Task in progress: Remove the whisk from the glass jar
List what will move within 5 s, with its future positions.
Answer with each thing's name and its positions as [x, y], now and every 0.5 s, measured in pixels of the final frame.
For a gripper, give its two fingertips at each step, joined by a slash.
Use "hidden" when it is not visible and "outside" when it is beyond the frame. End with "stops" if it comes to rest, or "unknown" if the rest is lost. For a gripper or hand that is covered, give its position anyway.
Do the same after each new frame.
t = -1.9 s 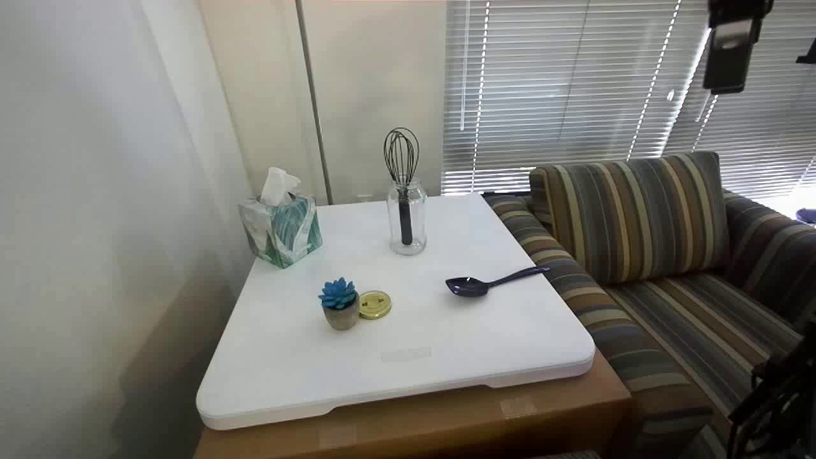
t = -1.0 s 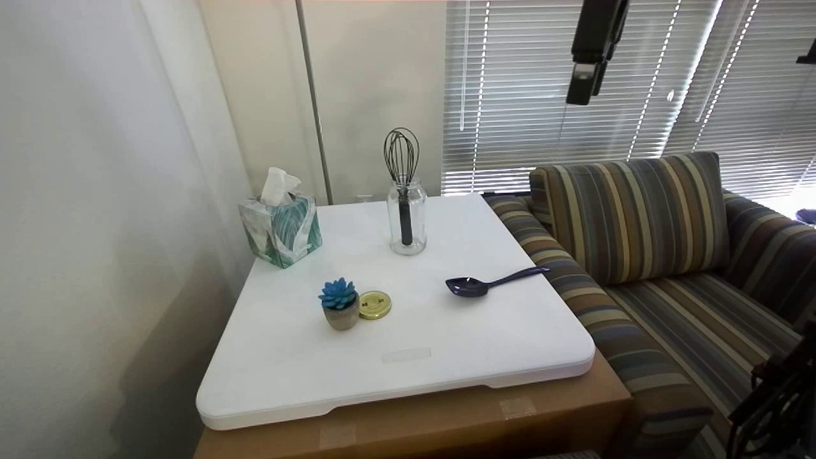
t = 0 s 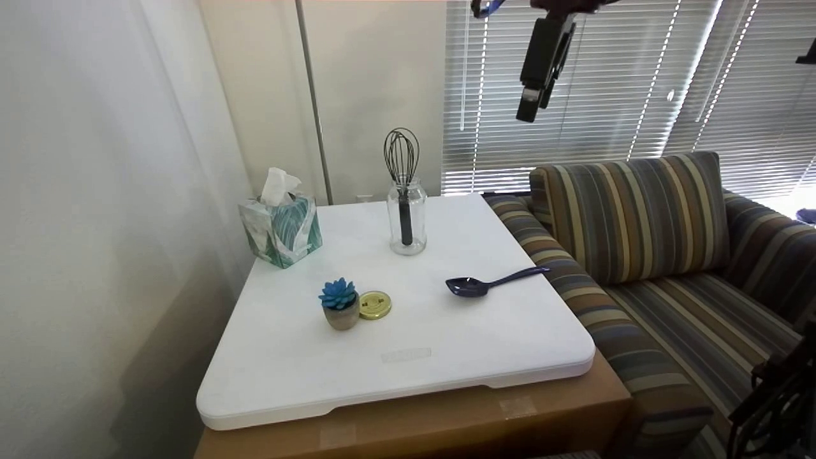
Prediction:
black whisk: [403, 182] [403, 182] [403, 182] [403, 182] [403, 182] [403, 183] [400, 179] [394, 172] [390, 155] [388, 123] [402, 104]
gripper: [536, 105]/[525, 118] [489, 109]/[477, 124] [447, 101]/[440, 117] [421, 108]/[419, 122] [412, 132]/[410, 143] [407, 141]/[407, 145] [399, 138]/[399, 138] [395, 133]/[395, 133] [390, 110]/[390, 110] [388, 77]/[388, 78] [387, 38]/[387, 38]

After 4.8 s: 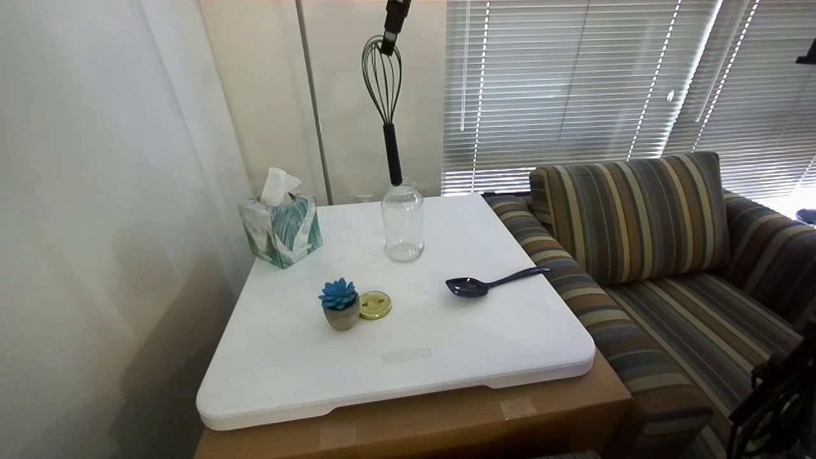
black whisk: [386, 105] [425, 102] [468, 108] [534, 156] [549, 164] [533, 159] [516, 186] [506, 212] [508, 228] [515, 233] [520, 235]
gripper: [386, 53]/[386, 54] [410, 29]/[409, 30] [463, 45]/[463, 44] [521, 108]/[521, 107] [519, 121]/[519, 121] [495, 115]/[495, 116] [479, 154]/[479, 155] [470, 186]/[470, 186] [471, 204]/[471, 205] [475, 210]/[476, 211] [480, 217]/[480, 218]

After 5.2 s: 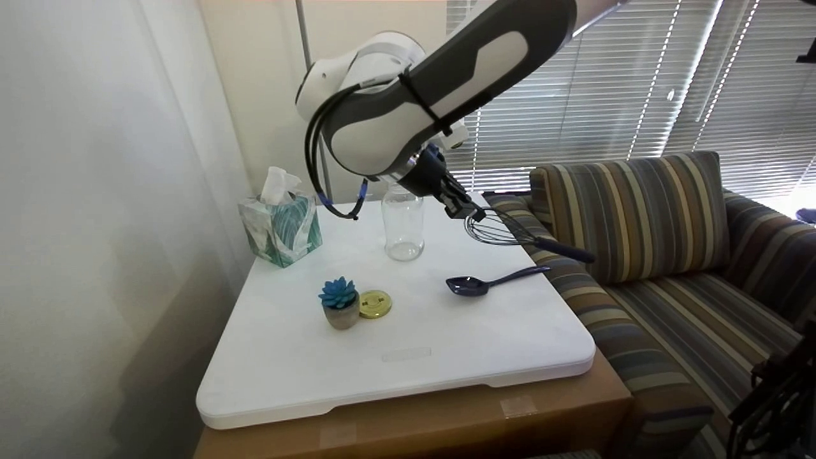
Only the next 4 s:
black whisk: [523, 236] [518, 235] [501, 236] [488, 245] [481, 250] [480, 256] [482, 262] stops
gripper: [480, 217]/[480, 218] [475, 216]/[476, 217] [461, 226]/[462, 227] [451, 238]/[452, 239] [439, 243]/[441, 245] [434, 241]/[449, 253] [430, 226]/[456, 248] [421, 209]/[447, 232] [403, 199]/[428, 217]

